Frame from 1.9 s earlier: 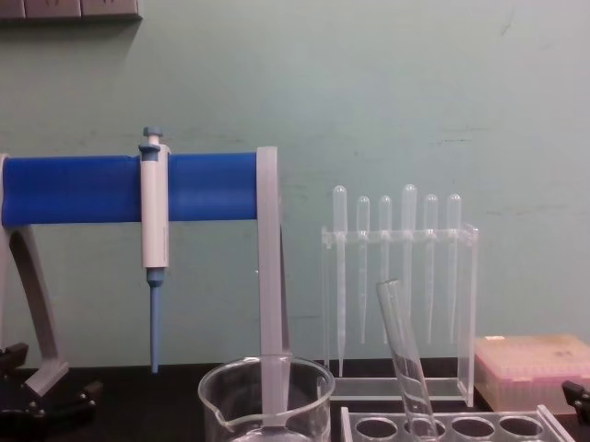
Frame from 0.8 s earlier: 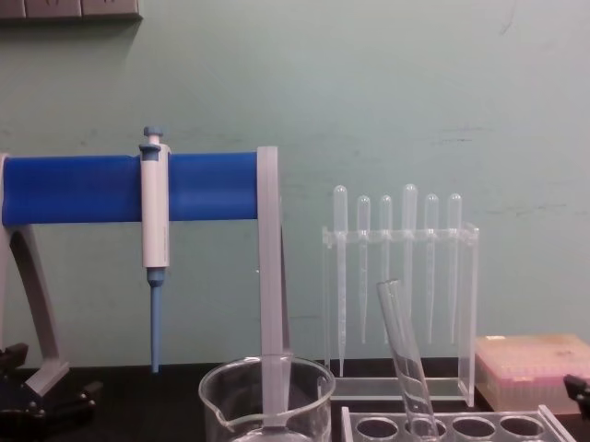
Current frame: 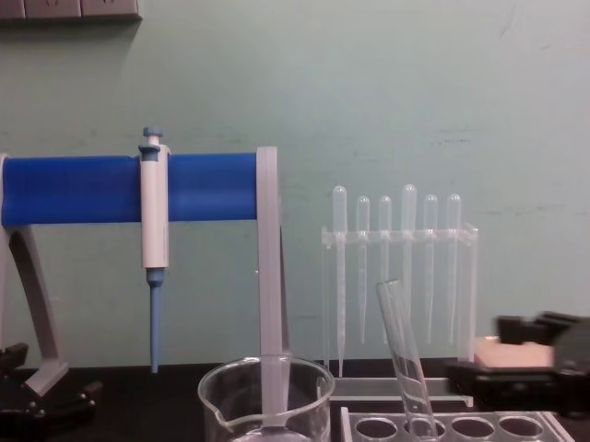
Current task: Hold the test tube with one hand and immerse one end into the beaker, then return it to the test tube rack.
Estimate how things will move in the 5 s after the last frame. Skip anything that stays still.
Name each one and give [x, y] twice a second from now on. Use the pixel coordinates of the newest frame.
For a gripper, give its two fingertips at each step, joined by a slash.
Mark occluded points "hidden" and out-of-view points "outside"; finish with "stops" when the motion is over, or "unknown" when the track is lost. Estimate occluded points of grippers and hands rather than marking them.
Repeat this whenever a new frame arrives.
glass test tube: [415, 403] [415, 403] [415, 403] [419, 391] [422, 288] [424, 271] stops
robot's right gripper: [455, 380]/[502, 331] [374, 373]/[418, 330] [377, 360]/[407, 334] [385, 331]/[396, 322] [395, 224]/[408, 218] [398, 199]/[412, 194] stops

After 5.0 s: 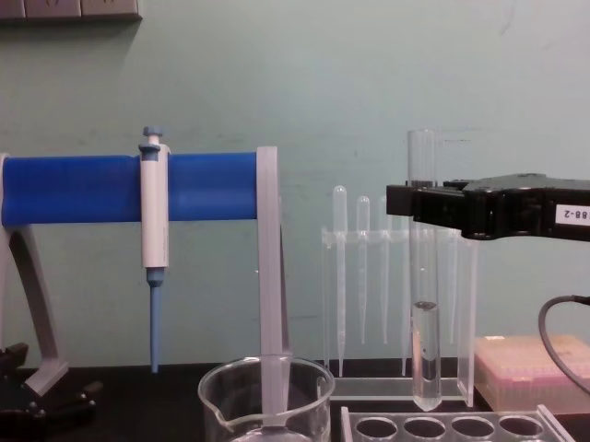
glass test tube: [424, 270] [424, 270] [424, 270] [424, 270] [360, 231] [268, 258] [269, 347] [270, 381] [271, 377] [271, 373] [271, 371]
robot's right gripper: [397, 202]/[411, 197] [397, 202]/[411, 197] [397, 202]/[411, 197] [397, 202]/[411, 197] [332, 146]/[346, 143] [230, 196]/[246, 192] [235, 316]/[251, 307] [243, 307]/[259, 299] stops

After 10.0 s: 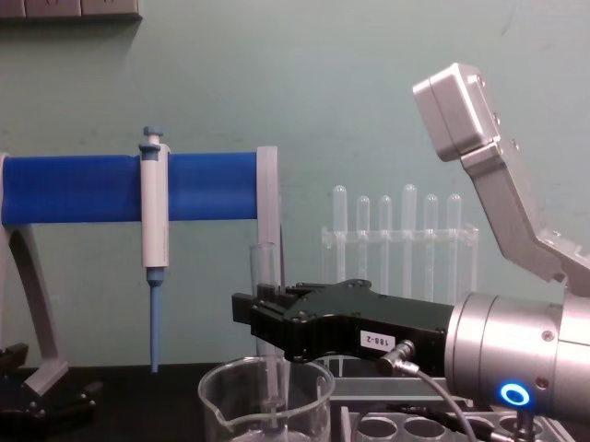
glass test tube: [271, 371] [271, 371] [271, 371] [271, 371] [271, 371] [271, 371] [271, 371] [271, 371] [271, 371] [271, 371] [269, 331]

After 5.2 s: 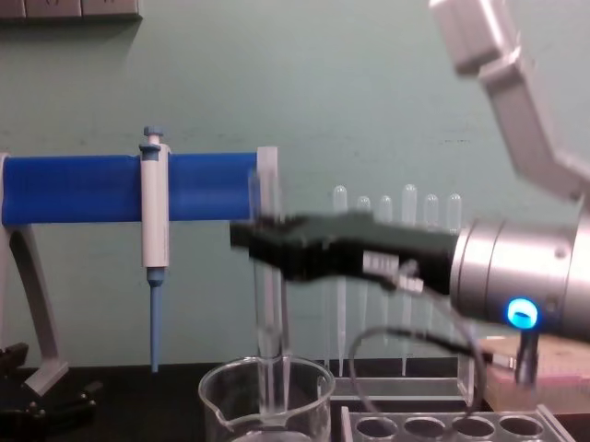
glass test tube: [267, 305] [326, 154] [405, 227] [424, 301] [419, 337] [415, 367] [415, 401] stops
robot's right gripper: [241, 243]/[257, 236] [299, 88]/[315, 85] [387, 161]/[403, 156] [395, 241]/[410, 234] [383, 260]/[398, 253] [378, 298]/[393, 290] [373, 333]/[390, 322] [414, 359]/[464, 332] [582, 376]/outside [588, 407]/outside [588, 407]/outside

